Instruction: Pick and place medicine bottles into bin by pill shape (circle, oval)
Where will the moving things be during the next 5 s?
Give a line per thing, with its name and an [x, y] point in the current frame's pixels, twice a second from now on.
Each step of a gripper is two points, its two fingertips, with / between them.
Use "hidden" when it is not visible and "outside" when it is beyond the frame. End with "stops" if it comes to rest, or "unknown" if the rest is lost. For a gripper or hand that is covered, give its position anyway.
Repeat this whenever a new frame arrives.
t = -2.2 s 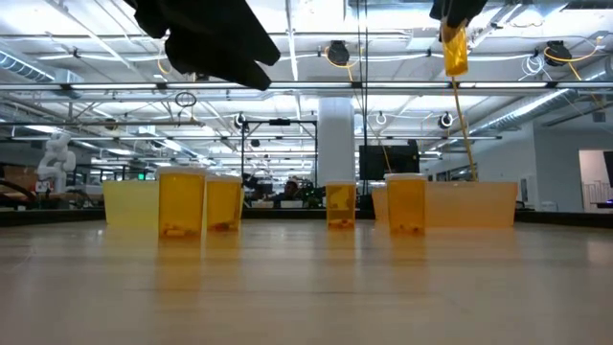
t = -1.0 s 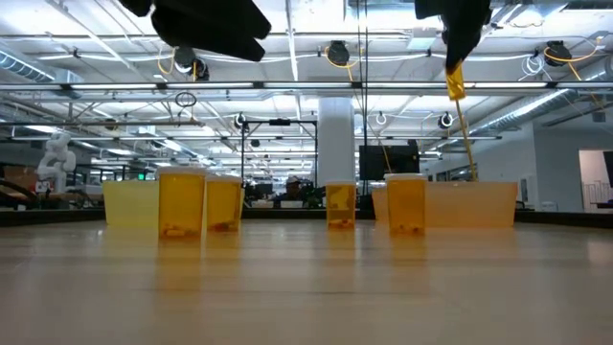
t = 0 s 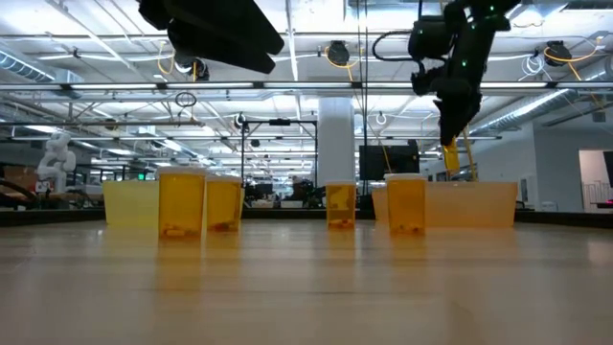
amber pill bottle with white cap: [450, 155] [459, 189] hidden hidden hidden hidden hidden hidden hidden hidden hidden
robot's left gripper: [273, 67]/[280, 49] [273, 66]/[280, 50] [274, 66]/[280, 50] [274, 66]/[280, 50] [277, 63]/[284, 45] [232, 49]/[226, 23] [207, 97]/[197, 79] [198, 115]/[182, 99] [203, 134]/[184, 125] [198, 171]/[177, 169] [195, 176]/[175, 177]
robot's right gripper: [446, 139]/[448, 140] [455, 174]/[458, 174] [463, 185]/[466, 185] [465, 186]/[471, 185] [454, 142]/[461, 144] [447, 102]/[449, 111] [434, 83]/[431, 91] stops

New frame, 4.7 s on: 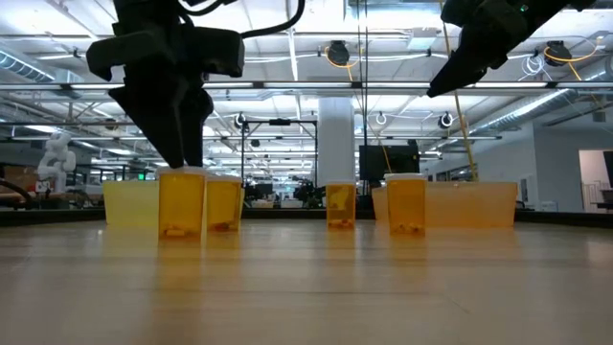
amber pill bottle with white cap: [181, 202] [181, 202] [176, 195] [172, 168] [186, 128] [197, 103] [194, 136] [205, 168] [196, 185] [195, 182] [204, 185]
robot's left gripper: [198, 170]/[179, 169] [193, 190]/[171, 195] [188, 192]/[176, 195] [168, 148]/[154, 144] [193, 83]/[184, 76] [197, 101]/[199, 101] [185, 132]/[195, 132] [197, 164]/[212, 166] [187, 178]/[204, 182] [184, 178]/[202, 181] [199, 178]/[218, 178]
robot's right gripper: [434, 83]/[431, 91] [435, 83]/[432, 92] [435, 84]/[432, 92] [435, 84]/[432, 92] [434, 83]/[431, 92] [437, 92]/[434, 99] [435, 89]/[431, 96] [433, 87]/[429, 94] [435, 89]/[429, 94] [434, 88]/[426, 91] [426, 79]/[418, 82]

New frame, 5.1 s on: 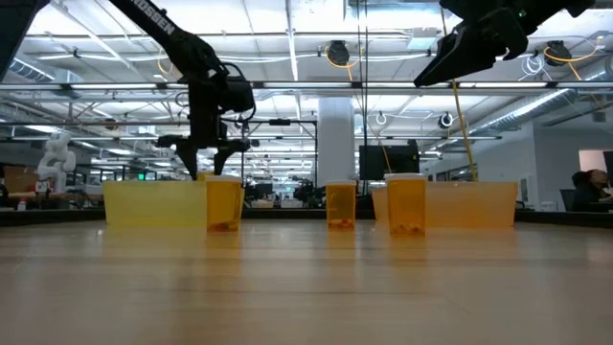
amber pill bottle with white cap: [223, 203] [223, 203] [223, 203] [223, 203] [223, 203] [223, 203] [223, 203] [223, 203] [224, 202] [228, 164] [224, 136]
robot's left gripper: [196, 181]/[216, 183] [192, 185]/[211, 189] [190, 185]/[212, 190] [191, 175]/[212, 179] [222, 116]/[240, 116] [243, 84]/[251, 74] [233, 156]/[229, 163] [232, 181]/[230, 186] [225, 189]/[223, 193] [233, 156]/[232, 157] [224, 124]/[227, 122]
robot's right gripper: [426, 79]/[418, 81] [426, 80]/[418, 82] [427, 80]/[419, 82] [427, 81]/[419, 83] [426, 80]/[419, 83] [425, 78]/[419, 82] [431, 85]/[424, 89] [435, 89]/[428, 93] stops

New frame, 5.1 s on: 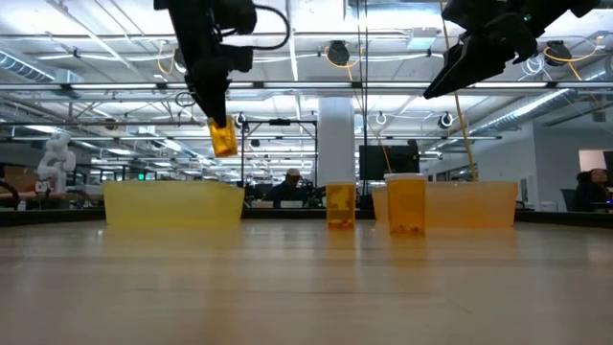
amber pill bottle with white cap: [222, 135] [213, 154] hidden hidden hidden hidden hidden hidden hidden hidden hidden
robot's left gripper: [220, 128]/[223, 128] [209, 145]/[216, 148] [205, 183]/[211, 187] [206, 192]/[213, 197] [207, 189]/[217, 198] [217, 149]/[228, 155] [257, 122]/[269, 125] [313, 108]/[324, 103] [330, 167]/[342, 163] [338, 179]/[351, 177] [338, 191]/[349, 193]
robot's right gripper: [436, 90]/[428, 93] [436, 90]/[428, 93] [436, 90]/[428, 93] [436, 90]/[428, 93] [436, 90]/[428, 93] [436, 90]/[428, 93] [436, 90]/[428, 93] [437, 92]/[429, 95] [445, 99]/[436, 101] stops

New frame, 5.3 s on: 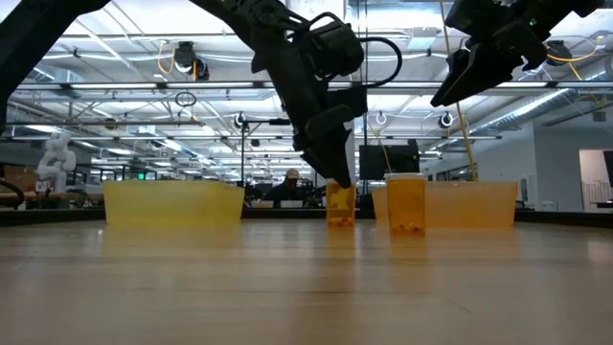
amber pill bottle with white cap: [340, 202] [309, 180] [260, 148] [218, 147] [182, 171] hidden hidden hidden hidden hidden hidden
robot's left gripper: [339, 188]/[347, 189] [309, 169]/[315, 171] [269, 139]/[274, 143] [213, 119]/[221, 124] [183, 162]/[196, 166] [174, 183]/[189, 188] [176, 186]/[194, 190] [178, 172]/[196, 177] [206, 127]/[219, 128] [242, 92]/[252, 87] [265, 69]/[274, 60]
robot's right gripper: [445, 99]/[436, 101] [445, 99]/[436, 101] [448, 102]/[439, 104] [450, 114]/[440, 115] [438, 103]/[430, 105] [435, 101]/[428, 103] [435, 101]/[428, 103] [435, 100]/[428, 104] [471, 96]/[460, 110] [498, 158]/[484, 168] [484, 171]/[472, 180]

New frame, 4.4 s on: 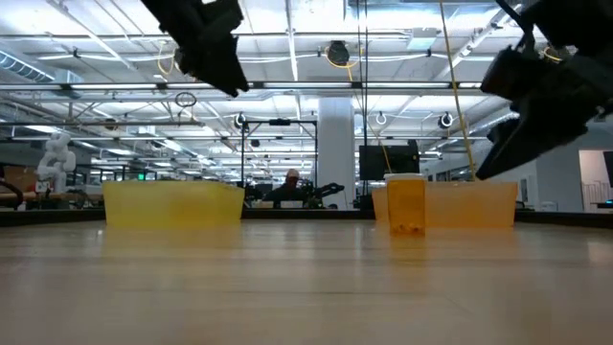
amber pill bottle with white cap: [406, 204] [406, 204] [406, 204] [405, 204] [404, 203] [370, 173] [351, 140] [354, 140] [352, 138] [350, 135] [346, 137]
robot's left gripper: [236, 97]/[247, 93] [264, 70]/[273, 61] [266, 69]/[274, 60] [267, 67]/[274, 58] [270, 62]/[278, 52] [299, 62]/[301, 45] [335, 109]/[342, 95] [347, 128]/[354, 118] [352, 124]/[360, 115] [352, 124]/[358, 118] [352, 124]/[354, 121]
robot's right gripper: [497, 150]/[483, 161] [488, 169]/[475, 179] [460, 206]/[449, 208] [424, 229]/[419, 231] [407, 233]/[403, 231] [375, 198]/[370, 201] [350, 155]/[349, 159] [358, 164]/[356, 167] [352, 157]/[351, 161] stops

